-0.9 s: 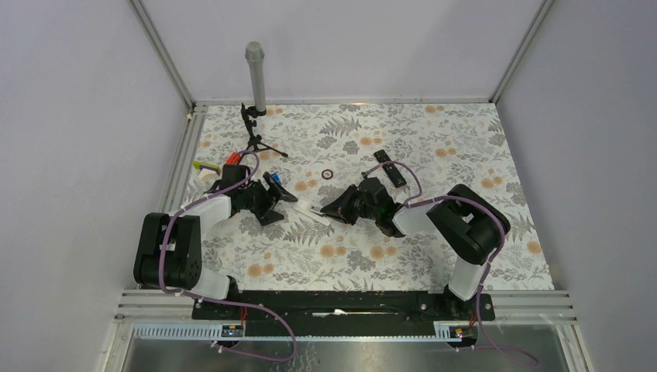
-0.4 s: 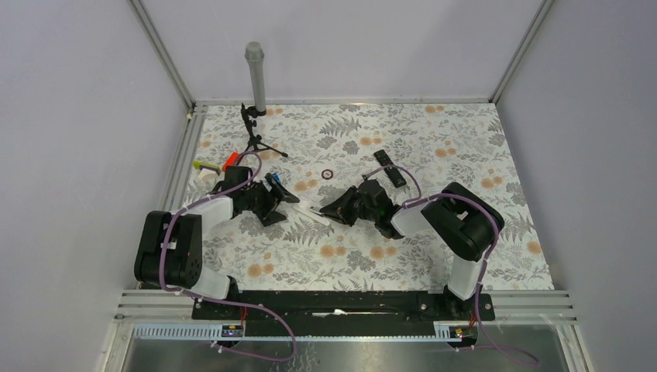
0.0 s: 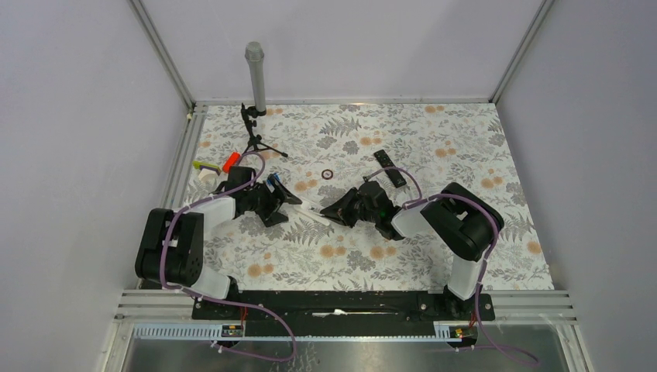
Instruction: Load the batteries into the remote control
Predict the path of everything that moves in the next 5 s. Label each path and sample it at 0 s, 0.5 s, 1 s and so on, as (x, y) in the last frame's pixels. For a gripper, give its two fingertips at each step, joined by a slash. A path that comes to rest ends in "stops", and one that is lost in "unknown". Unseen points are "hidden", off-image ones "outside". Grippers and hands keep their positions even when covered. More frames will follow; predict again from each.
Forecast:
robot's left gripper: (288, 218)/(300, 201) (290, 220)/(302, 205) (298, 218)/(308, 204) (300, 217)/(310, 204) (301, 217)/(310, 204) (301, 216)/(310, 203) (302, 216)/(310, 204) (303, 215)/(309, 206) (303, 215)/(308, 208) (267, 181)/(287, 164) (205, 186)/(234, 171)
robot's right gripper: (322, 212)/(323, 213) (322, 211)/(322, 212) (322, 212)/(323, 214) (318, 208)/(323, 216) (315, 205)/(323, 215) (316, 205)/(326, 217) (322, 211)/(325, 214) (322, 212)/(323, 213) (321, 212)/(322, 212) (338, 164)/(357, 168) (473, 158)/(508, 172)

